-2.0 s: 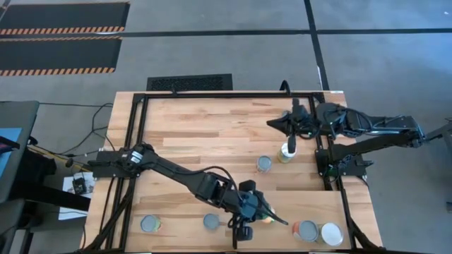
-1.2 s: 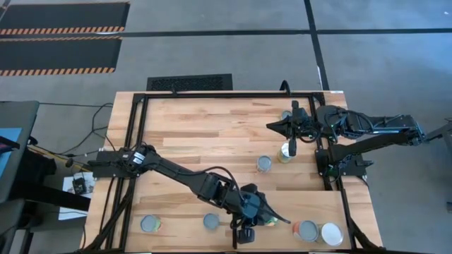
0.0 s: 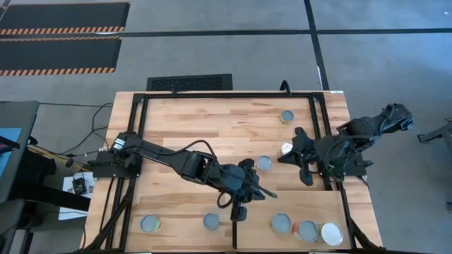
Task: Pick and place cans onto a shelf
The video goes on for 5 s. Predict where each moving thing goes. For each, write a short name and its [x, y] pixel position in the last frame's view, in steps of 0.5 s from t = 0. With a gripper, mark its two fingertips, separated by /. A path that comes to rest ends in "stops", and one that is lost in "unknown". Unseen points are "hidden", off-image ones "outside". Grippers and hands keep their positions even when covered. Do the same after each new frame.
green and yellow can with grey lid: [280, 223] [280, 223] [280, 223] [280, 223] [280, 223] [280, 223] [280, 227] [280, 235] [280, 239] stops
robot's left gripper: [263, 199]/[263, 199] [248, 181]/[248, 181] [228, 165]/[228, 165] [215, 161]/[215, 161] [214, 166]/[214, 166] [214, 167]/[214, 167] [214, 167]/[214, 167] [214, 167]/[214, 167] [213, 170]/[213, 170] [212, 161]/[212, 161] [210, 153]/[210, 153]
robot's right gripper: [278, 161]/[278, 161] [283, 171]/[283, 171] [281, 186]/[281, 186] [282, 200]/[282, 200] [279, 209]/[279, 209] [278, 210]/[278, 210] [281, 217]/[281, 217] [282, 225]/[282, 225] [277, 183]/[277, 183] [280, 158]/[280, 157] [289, 139]/[289, 139]

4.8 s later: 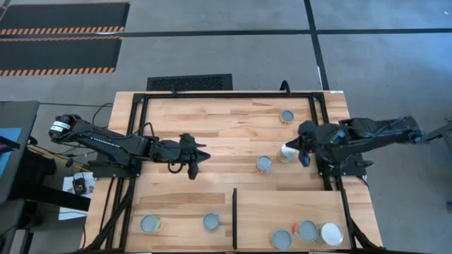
short yellow can: [287, 117] [287, 117] hidden hidden [287, 117] hidden hidden hidden [266, 130] [267, 129] [266, 140]
robot's left gripper: [210, 156]/[210, 156] [210, 150]/[210, 150] [209, 150]/[209, 150] [207, 148]/[207, 148] [206, 147]/[206, 147] [206, 147]/[206, 147] [206, 148]/[206, 148] [206, 148]/[206, 148] [206, 148]/[206, 148] [206, 147]/[206, 147] [206, 151]/[206, 151]
robot's right gripper: [285, 145]/[285, 145] [288, 126]/[288, 125] [282, 122]/[289, 118] [288, 113]/[288, 113] [287, 115]/[288, 115] [285, 118]/[285, 118] [268, 127]/[268, 127] [264, 132]/[267, 129] [265, 137]/[268, 133] [264, 133]/[265, 132] [264, 167]/[264, 167]

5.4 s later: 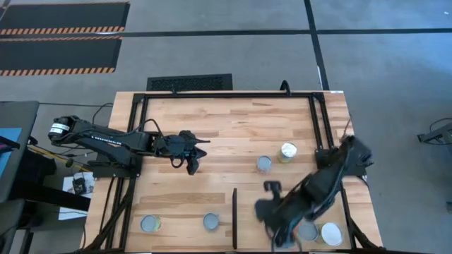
short yellow can: hidden [252, 227] hidden hidden hidden [254, 240] stops
robot's right gripper: [263, 217]/[263, 217] [256, 239]/[256, 239] [259, 243]/[259, 243] [261, 246]/[259, 241] [265, 208]/[265, 208] [266, 176]/[266, 176] [291, 160]/[291, 159] [292, 156]/[295, 150] [284, 156]/[285, 149] [282, 154]/[283, 149] [276, 156]/[278, 148]

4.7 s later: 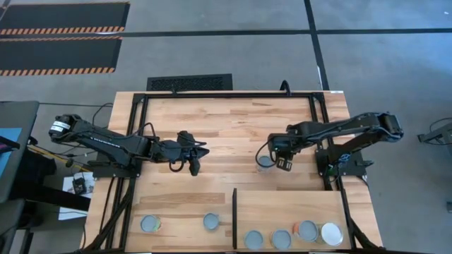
short can with reddish label: [263, 164] hidden hidden hidden [272, 167] [279, 192] [280, 206] [281, 208] stops
robot's left gripper: [209, 151]/[209, 151] [208, 151]/[208, 151] [208, 151]/[208, 151] [208, 151]/[208, 151] [208, 151]/[208, 151] [207, 152]/[207, 152] [206, 154]/[206, 154] [206, 154]/[206, 154] [205, 167]/[205, 167] [187, 176]/[187, 176] [168, 212]/[168, 212]
robot's right gripper: [282, 154]/[283, 148] [271, 167]/[271, 157] [269, 172]/[267, 165] [267, 167]/[267, 166] [280, 171]/[280, 171] [286, 204]/[285, 203] [286, 216]/[285, 215] [288, 220]/[286, 214] [281, 197]/[281, 196] [262, 164]/[262, 164] [263, 154]/[263, 154]

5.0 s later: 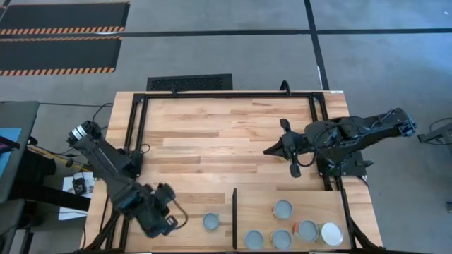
tall green can: hidden hidden hidden hidden [193, 181] [226, 159] [239, 156] [239, 160] stops
robot's left gripper: [168, 212]/[168, 212] [155, 224]/[160, 228] [152, 224]/[158, 226] [159, 218]/[161, 219] [192, 170]/[192, 170] [226, 153]/[226, 153] [237, 161]/[237, 161] [236, 162]/[236, 162] [238, 163]/[238, 164] [239, 157]/[240, 161] [236, 154]/[236, 154]
robot's right gripper: [263, 154]/[263, 154] [263, 153]/[263, 152] [262, 151]/[262, 150] [262, 151]/[262, 150] [262, 151]/[262, 150] [262, 151]/[262, 150] [268, 148]/[268, 147] [273, 143]/[273, 143] [273, 144]/[273, 143] [274, 143]/[273, 143] [269, 147]/[269, 147]

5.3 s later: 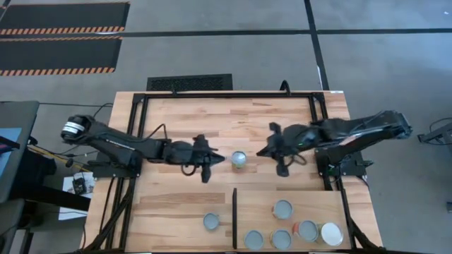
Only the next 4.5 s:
tall green can: [239, 159] [239, 159] [239, 159] [253, 167] [276, 178] [300, 190] [309, 196] [307, 199] [305, 204] [304, 204]
robot's right gripper: [257, 155]/[257, 155] [246, 164]/[246, 162] [242, 167]/[241, 160] [250, 163]/[250, 162] [284, 167]/[284, 167] [310, 196]/[310, 196] [310, 202]/[310, 201] [305, 203]/[305, 203] [305, 210]/[305, 207] [305, 213]/[305, 208]

